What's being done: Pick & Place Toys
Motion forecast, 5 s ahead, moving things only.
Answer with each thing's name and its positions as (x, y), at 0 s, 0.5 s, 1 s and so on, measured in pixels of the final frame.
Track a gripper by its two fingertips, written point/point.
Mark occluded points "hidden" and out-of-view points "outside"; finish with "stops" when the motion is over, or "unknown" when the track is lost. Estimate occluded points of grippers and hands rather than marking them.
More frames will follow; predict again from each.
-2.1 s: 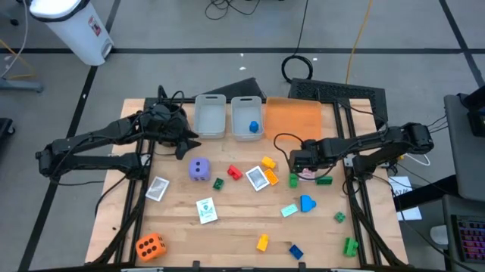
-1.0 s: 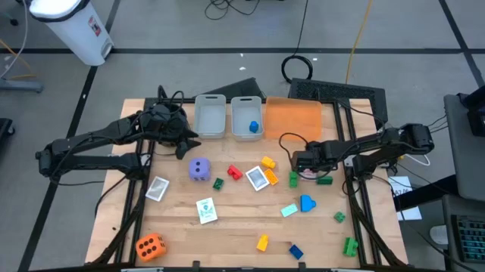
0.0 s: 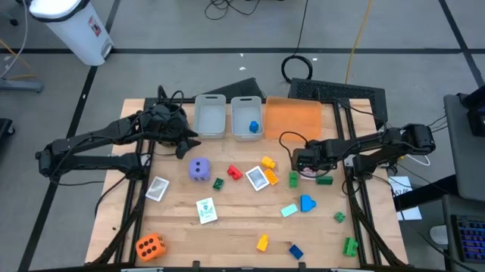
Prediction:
pink card deck: (308, 172) (309, 172) (309, 172) (309, 172) (307, 169) (295, 155) (279, 128) (273, 108) (274, 102) (275, 99) (277, 97)
robot's left gripper: (199, 136)/(202, 143) (199, 136)/(202, 143) (199, 136)/(202, 143) (199, 136)/(202, 143) (199, 136)/(202, 143) (200, 134)/(203, 142) (206, 128)/(208, 136) (225, 123)/(226, 134) (252, 117)/(252, 129) (262, 107)/(265, 119) (268, 105)/(272, 117)
robot's right gripper: (303, 169)/(318, 168) (301, 167)/(318, 167) (302, 167)/(317, 167) (302, 167)/(316, 167) (302, 165)/(315, 166) (288, 149)/(299, 152) (275, 120)/(280, 124) (275, 101)/(274, 106) (274, 96)/(270, 101) (278, 94)/(272, 99) (279, 93)/(273, 97)

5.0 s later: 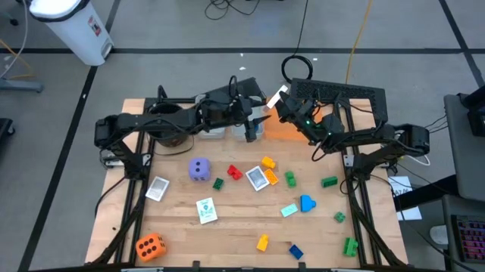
pink card deck: (277, 97) (277, 96) (277, 96) (277, 96) (277, 94) (277, 93) (277, 91) (271, 78) (258, 72) (250, 74) (251, 83)
robot's left gripper: (268, 105)/(272, 117) (267, 99)/(272, 110) (267, 97)/(271, 108) (267, 97)/(271, 108) (268, 99)/(270, 104) (268, 99)/(269, 103) (267, 97)/(268, 101) (262, 83)/(264, 86) (246, 73)/(247, 76) (241, 76)/(242, 79) (240, 84)/(241, 86)
robot's right gripper: (279, 93)/(273, 97) (279, 93)/(273, 98) (279, 93)/(273, 98) (279, 93)/(272, 98) (279, 93)/(272, 98) (279, 94)/(272, 98) (278, 95)/(271, 99) (278, 95)/(272, 97) (280, 103)/(273, 99) (276, 102)/(275, 99) (271, 107)/(273, 103)

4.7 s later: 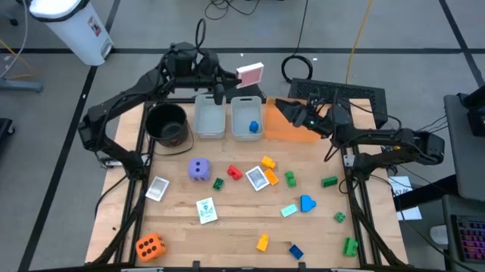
pink card deck: (249, 76) (252, 88) (261, 99) (268, 106) (270, 107) (271, 107) (271, 107) (271, 105) (277, 101) (284, 96) (287, 96)
robot's left gripper: (240, 78)/(241, 81) (243, 89)/(243, 90) (253, 99)/(254, 100) (259, 105)/(260, 105) (261, 106)/(262, 106) (262, 107)/(262, 107) (262, 106)/(263, 107) (262, 104)/(263, 104) (260, 93)/(261, 94) (252, 83)/(252, 82) (252, 82)/(252, 82)
robot's right gripper: (275, 103)/(275, 100) (263, 114)/(268, 105) (262, 113)/(271, 95) (262, 115)/(271, 97) (264, 115)/(272, 97) (264, 114)/(272, 98) (265, 114)/(272, 98) (264, 113)/(272, 97) (266, 108)/(274, 92) (276, 102)/(285, 88) (285, 102)/(292, 89)

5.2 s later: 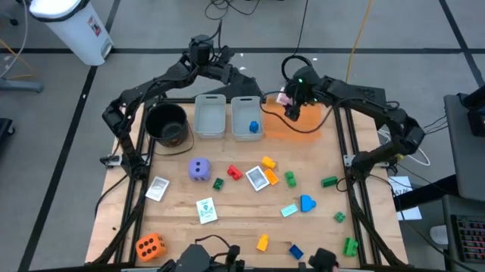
pink card deck: (287, 97) (282, 103) (279, 105) (277, 108) (278, 111) stops
robot's left gripper: (253, 81)/(252, 81) (252, 82)/(250, 83) (243, 72)/(239, 74) (242, 71)/(238, 74) (242, 71)/(238, 74) (242, 71)/(238, 74) (242, 71)/(238, 74) (242, 71)/(238, 74) (242, 71)/(238, 74) (242, 71)/(238, 74) (238, 66)/(234, 70)
robot's right gripper: (283, 106)/(290, 93) (280, 112)/(283, 99) (275, 113)/(279, 101) (274, 115)/(278, 104) (275, 119)/(279, 108) (272, 116)/(276, 105) (272, 116)/(276, 105) (272, 116)/(276, 105) (272, 117)/(277, 105) (272, 117)/(277, 104) (272, 106)/(279, 94)

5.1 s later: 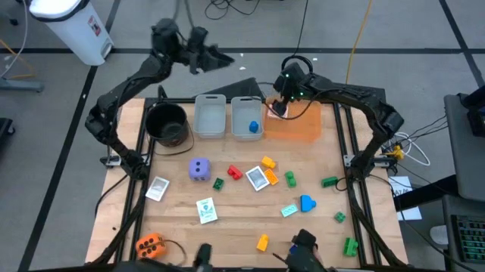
robot's left gripper: (232, 60)/(228, 63) (191, 34)/(193, 42) (188, 79)/(193, 87) (195, 118)/(198, 127) (193, 139)/(196, 149) (202, 149)/(205, 157) (228, 164)/(231, 173) (237, 164)/(237, 176) (237, 166)/(234, 176) stops
robot's right gripper: (271, 104)/(279, 91) (263, 92)/(274, 83) (247, 96)/(256, 88) (238, 113)/(247, 102) (228, 139)/(235, 125) (240, 160)/(245, 143) (262, 162)/(264, 144) (273, 162)/(278, 148) (272, 155)/(279, 143) stops

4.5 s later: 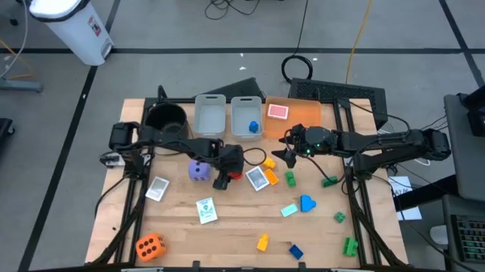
red toy block: (235, 172) (237, 171) (239, 170) (240, 169) (240, 168) (241, 168) (241, 168) (242, 168) (241, 169) (239, 158) (241, 129)
robot's left gripper: (236, 168)/(233, 178) (235, 165)/(232, 175) (238, 167)/(238, 177) (239, 163)/(240, 173) (238, 165)/(239, 175) (236, 167)/(239, 177) (237, 166)/(239, 175) (237, 166)/(239, 172) (237, 169)/(239, 174) (235, 159)/(237, 164) (235, 131)/(238, 135)

